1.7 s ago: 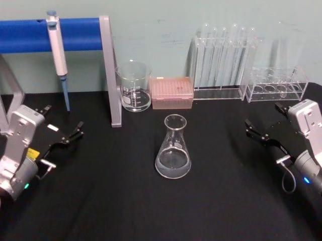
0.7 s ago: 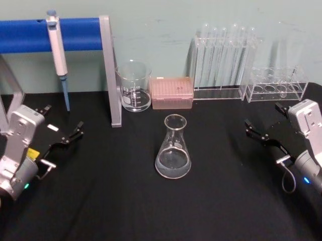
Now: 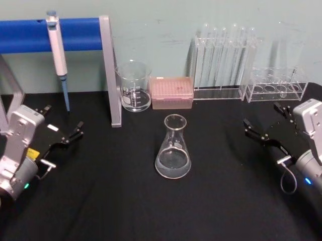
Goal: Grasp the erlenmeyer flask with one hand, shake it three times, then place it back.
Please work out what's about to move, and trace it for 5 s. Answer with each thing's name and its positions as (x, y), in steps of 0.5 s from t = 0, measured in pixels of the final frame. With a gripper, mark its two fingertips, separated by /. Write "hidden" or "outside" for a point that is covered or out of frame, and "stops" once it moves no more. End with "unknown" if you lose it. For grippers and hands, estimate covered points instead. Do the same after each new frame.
robot's right gripper: (249, 122)/(277, 106) (234, 131)/(259, 113) (217, 140)/(240, 120) (197, 148)/(218, 126) (180, 148)/(201, 127) (166, 145)/(187, 123) (160, 141)/(180, 119) (159, 138)/(180, 117) (160, 137)/(180, 117) (164, 132)/(175, 121) (165, 131)/(175, 122)

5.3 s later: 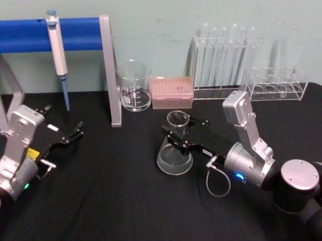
glass erlenmeyer flask: (175, 145) (181, 131) (187, 115) (193, 105) (195, 104) (190, 108) (175, 116) (158, 128) (153, 133) (169, 120) (185, 108)
robot's right gripper: (167, 128)/(177, 118) (173, 111)/(184, 102) (180, 95)/(191, 86) (188, 83)/(200, 74) (189, 83)/(202, 73) (185, 86)/(198, 77) (166, 97)/(178, 87) (148, 109)/(158, 97) (138, 117)/(148, 104) (151, 104)/(162, 92) (176, 88)/(188, 78)

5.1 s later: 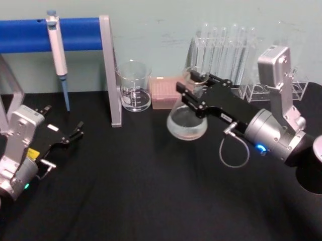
glass erlenmeyer flask: (189, 106) (195, 104) (201, 102) (184, 112) (161, 126) (146, 140) (139, 148) (148, 137) (170, 115) (187, 108) (203, 101)
robot's right gripper: (182, 86)/(194, 76) (202, 79)/(214, 71) (200, 80)/(212, 72) (177, 90)/(189, 81) (151, 106)/(162, 94) (132, 123)/(141, 109) (124, 133)/(133, 118) (135, 120)/(144, 106) (164, 93)/(175, 82) (191, 80)/(203, 71) (207, 76)/(220, 68)

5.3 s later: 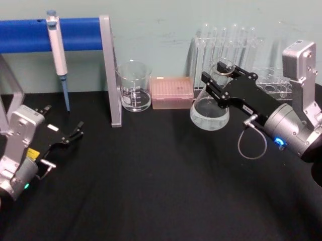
glass erlenmeyer flask: (213, 96) (194, 105) (175, 113) (169, 118) (167, 124) (166, 129) (166, 136) (165, 141) (166, 145) (166, 147) (166, 151)
robot's right gripper: (207, 76)/(220, 68) (188, 83)/(200, 74) (165, 93)/(176, 83) (160, 96)/(171, 86) (158, 104)/(169, 94) (158, 110)/(168, 101) (158, 117)/(168, 108) (157, 122)/(167, 113) (156, 127)/(166, 117) (156, 130)/(166, 120) (156, 133)/(165, 123)

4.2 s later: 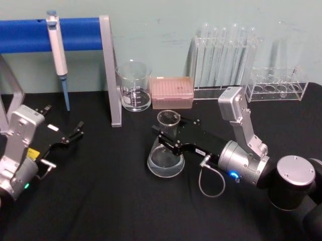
glass erlenmeyer flask: (166, 146) (166, 149) (166, 151) stops
robot's right gripper: (157, 128)/(167, 118) (156, 131)/(165, 122) (156, 134)/(166, 124) (157, 135)/(166, 125) (156, 135)/(167, 124) (151, 140)/(171, 120) (152, 141)/(173, 120) (166, 147)/(186, 125) (181, 148)/(201, 125) (199, 124)/(224, 108) (212, 117)/(241, 107)

